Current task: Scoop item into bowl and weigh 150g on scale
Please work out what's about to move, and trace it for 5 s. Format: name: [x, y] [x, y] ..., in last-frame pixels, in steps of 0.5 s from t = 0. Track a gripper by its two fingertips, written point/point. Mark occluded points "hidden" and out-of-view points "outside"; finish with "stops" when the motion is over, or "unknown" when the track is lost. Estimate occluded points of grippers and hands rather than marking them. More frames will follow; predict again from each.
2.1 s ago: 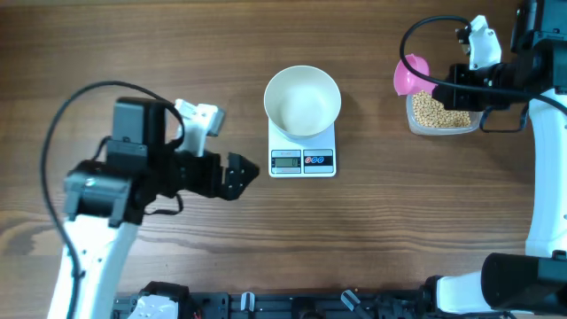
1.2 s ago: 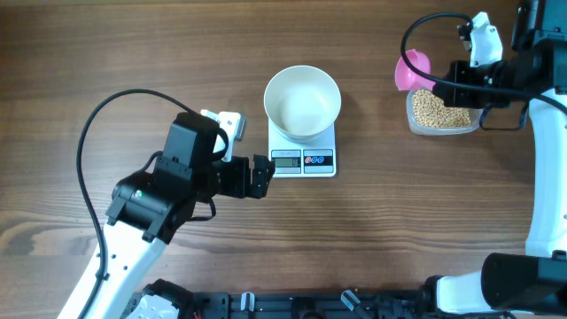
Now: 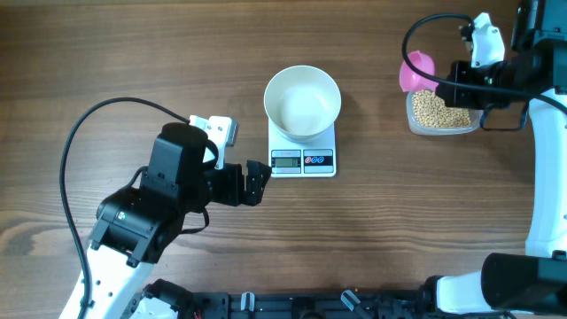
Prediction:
pink plastic scoop: [423, 75] [434, 72] [449, 66] [463, 64] [463, 85] [459, 96] [454, 103] [450, 109] [448, 111] [445, 112] [442, 112]
robot's right gripper: [438, 91]/[439, 91] [453, 98]/[453, 98] [456, 78]/[457, 78] [477, 85]/[478, 85] [464, 110]/[464, 110] [457, 118]/[458, 118] [445, 122]/[445, 122] [456, 124]/[456, 124] [450, 128]/[450, 128] stops

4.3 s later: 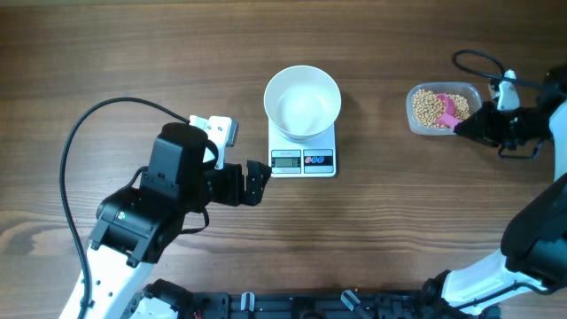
pink plastic scoop: [447, 112] [443, 112] [446, 111] [454, 110] [463, 108] [468, 104] [464, 101] [399, 85] [339, 80] [321, 79] [319, 74]
robot's right gripper: [456, 130]/[456, 130] [450, 128]/[451, 128] [452, 128]/[452, 128] [464, 128]/[464, 128] [479, 130]/[479, 131] [490, 127]/[490, 127] [486, 128]/[486, 129] [425, 110]/[425, 110] [363, 101]/[363, 101] [340, 101]/[340, 101] [332, 103]/[332, 103]

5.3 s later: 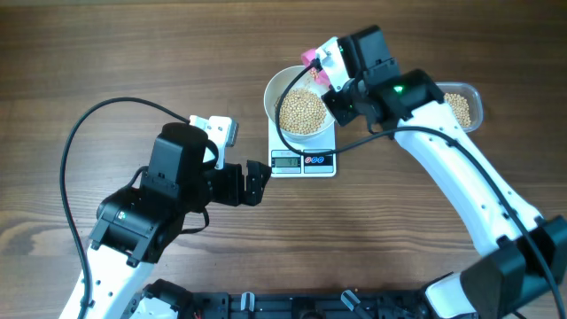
pink plastic scoop: [317, 70] [307, 66] [390, 73] [466, 87] [457, 102] [448, 105] [442, 110] [444, 110] [456, 108] [462, 106] [430, 98]
robot's right gripper: [337, 90]/[337, 90] [334, 91]/[334, 90] [436, 68]/[436, 67] [477, 106]/[477, 106] [470, 124]/[470, 124] [441, 127]/[442, 127] [444, 130]/[445, 130] [452, 127]/[452, 128] [468, 129]/[468, 130] [479, 132]/[479, 132] [473, 131]/[473, 131]

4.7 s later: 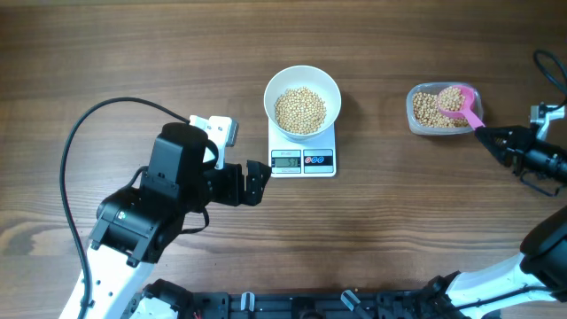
pink plastic scoop: [461, 105] [410, 93] [353, 85] [322, 79] [316, 71] [308, 66] [399, 38] [478, 47] [471, 82] [460, 99] [453, 107]
robot's right gripper: [477, 132]/[477, 132] [448, 126]/[448, 126] [382, 107]/[382, 107] [344, 103]/[344, 103] [339, 98]/[339, 98] [333, 90]/[334, 90] [365, 68]/[366, 68] [513, 79]/[513, 79] [470, 104]/[470, 104] [472, 123]/[472, 123] [455, 127]/[455, 127]

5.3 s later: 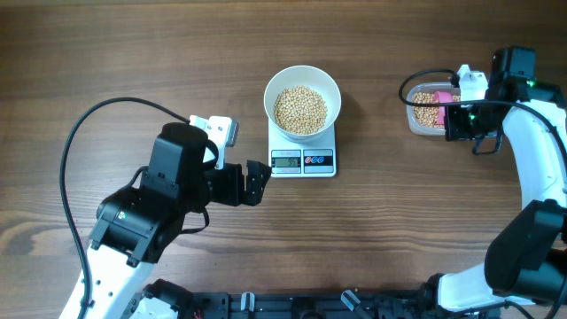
pink plastic scoop: [444, 109] [444, 109] [456, 106] [426, 99] [367, 88] [317, 78] [308, 70] [352, 69] [455, 83] [454, 104] [447, 109]
robot's right gripper: [448, 128]/[448, 128] [452, 124]/[453, 124] [474, 129]/[474, 129] [470, 113]/[470, 113] [369, 99]/[369, 99] [341, 103]/[341, 103] [330, 99]/[330, 98] [346, 97]/[346, 97] [475, 112]/[475, 112] [462, 131]/[463, 131] [438, 131]/[439, 131]

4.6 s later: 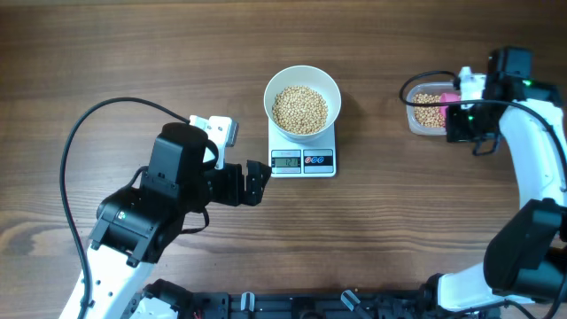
pink plastic scoop: [450, 108] [446, 109] [440, 110] [433, 110] [437, 105] [450, 96] [448, 86] [383, 77] [321, 88] [321, 82] [321, 77]
robot's right gripper: [453, 132]/[454, 132] [437, 131]/[437, 131] [449, 127]/[450, 127] [442, 131]/[442, 131] [454, 126]/[454, 127] [480, 129]/[480, 129] [476, 114]/[476, 114] [405, 104]/[405, 105] [344, 112]/[344, 112] [346, 99]/[346, 99] [348, 98]/[349, 98]

